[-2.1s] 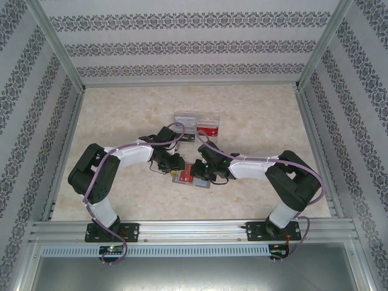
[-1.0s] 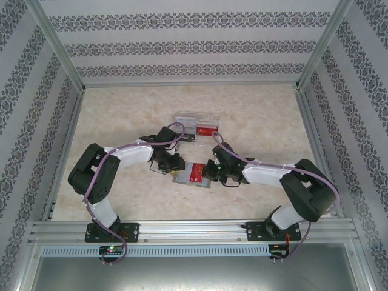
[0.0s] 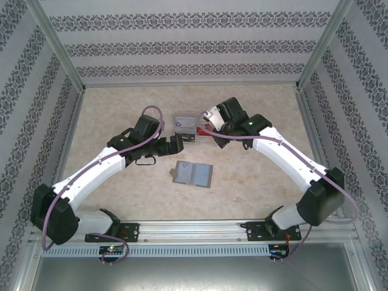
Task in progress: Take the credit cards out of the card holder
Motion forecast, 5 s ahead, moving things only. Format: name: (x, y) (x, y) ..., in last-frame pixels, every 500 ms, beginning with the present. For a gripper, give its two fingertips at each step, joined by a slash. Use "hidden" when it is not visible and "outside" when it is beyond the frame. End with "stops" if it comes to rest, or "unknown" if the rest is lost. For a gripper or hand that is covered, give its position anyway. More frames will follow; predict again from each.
left gripper: (181, 138)/(182, 148) (170, 143)/(171, 153) (166, 146)/(168, 156) (164, 147)/(166, 158) (163, 147)/(165, 157) (165, 147)/(166, 157) (169, 148)/(170, 158) (175, 153)/(176, 161) (182, 158)/(182, 165) (187, 162)/(186, 168) (189, 164)/(189, 170)
right gripper: (210, 132)/(212, 136) (204, 131)/(206, 134) (203, 131)/(205, 134) (202, 130)/(204, 133) (201, 129)/(203, 132) (201, 126)/(204, 129) (202, 126)/(204, 131) (204, 143)/(205, 148) (206, 160)/(206, 166) (207, 170)/(207, 176) (206, 170)/(206, 176)

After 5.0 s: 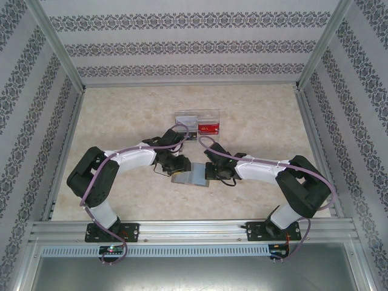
left gripper: (189, 164)/(189, 170) (189, 162)/(188, 169) (186, 162)/(185, 168) (185, 162)/(184, 168) (186, 163)/(186, 169) (190, 164)/(189, 169) (195, 163)/(194, 169) (200, 159)/(200, 166) (207, 152)/(206, 160) (185, 154)/(184, 161) (184, 159)/(184, 165)
right gripper: (206, 170)/(206, 176) (206, 170)/(206, 176) (206, 170)/(206, 176) (206, 170)/(206, 176) (206, 170)/(206, 176) (206, 170)/(206, 176) (210, 168)/(209, 175) (214, 168)/(213, 175) (218, 169)/(216, 176) (215, 172)/(214, 179) (209, 170)/(208, 177)

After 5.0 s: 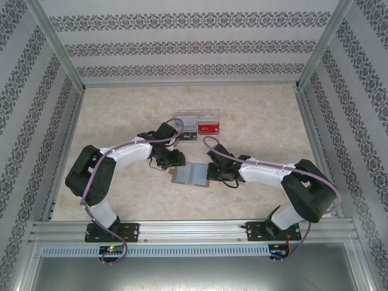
left gripper: (184, 159)/(184, 165) (185, 161)/(184, 167) (185, 159)/(184, 165) (186, 161)/(185, 167) (189, 162)/(188, 168) (192, 163)/(191, 169) (195, 162)/(194, 168) (199, 161)/(197, 167) (197, 161)/(196, 167) (189, 162)/(188, 169) (180, 164)/(179, 170)
right gripper: (209, 170)/(208, 177) (208, 171)/(207, 178) (208, 171)/(207, 178) (208, 171)/(207, 178) (208, 171)/(207, 178) (208, 171)/(207, 178) (209, 170)/(208, 177) (211, 170)/(210, 177) (209, 169)/(208, 176) (200, 169)/(199, 175) (191, 169)/(191, 174)

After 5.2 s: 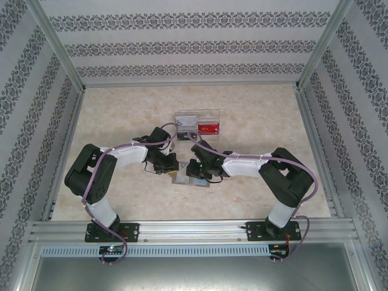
white credit card: (183, 173) (185, 173) (192, 172) (203, 164) (203, 146) (185, 128) (184, 126) stops
left gripper: (177, 165)/(176, 170) (177, 165)/(176, 170) (177, 165)/(176, 170) (177, 161)/(176, 167) (176, 139)/(178, 149) (159, 134)/(162, 144) (152, 136)/(155, 147) (151, 138)/(154, 149) stops
right gripper: (187, 169)/(187, 173) (190, 170)/(190, 173) (198, 169)/(198, 172) (205, 162)/(205, 166) (206, 148)/(207, 152) (190, 129)/(192, 132) (184, 125)/(187, 127) stops

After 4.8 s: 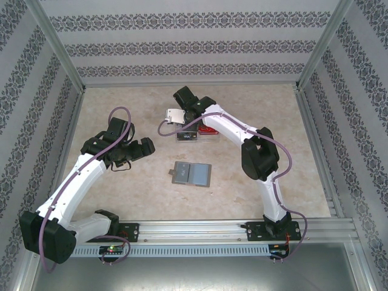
left gripper: (151, 140)/(154, 150) (151, 140)/(154, 150) (151, 140)/(154, 150) (151, 140)/(154, 150) (151, 140)/(154, 150) (151, 140)/(154, 151) (156, 139)/(159, 150) (162, 139)/(166, 148) (179, 149)/(180, 158) (179, 153)/(180, 161) (179, 157)/(180, 164)
right gripper: (184, 124)/(187, 126) (185, 122)/(187, 124) (185, 120)/(188, 122) (185, 120)/(189, 122) (185, 120)/(189, 123) (185, 117)/(190, 120) (189, 109)/(195, 116) (210, 124)/(212, 136) (211, 164)/(210, 172) (208, 163)/(208, 171) (205, 163)/(205, 170)

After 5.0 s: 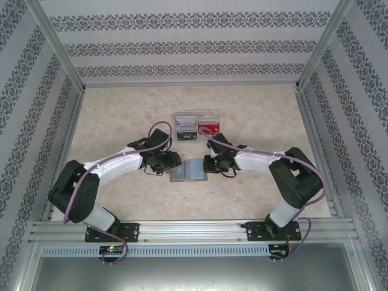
left gripper: (179, 157)/(180, 164) (181, 159)/(182, 166) (184, 160)/(184, 167) (185, 162)/(184, 168) (183, 163)/(183, 169) (185, 163)/(184, 170) (192, 162)/(191, 169) stops

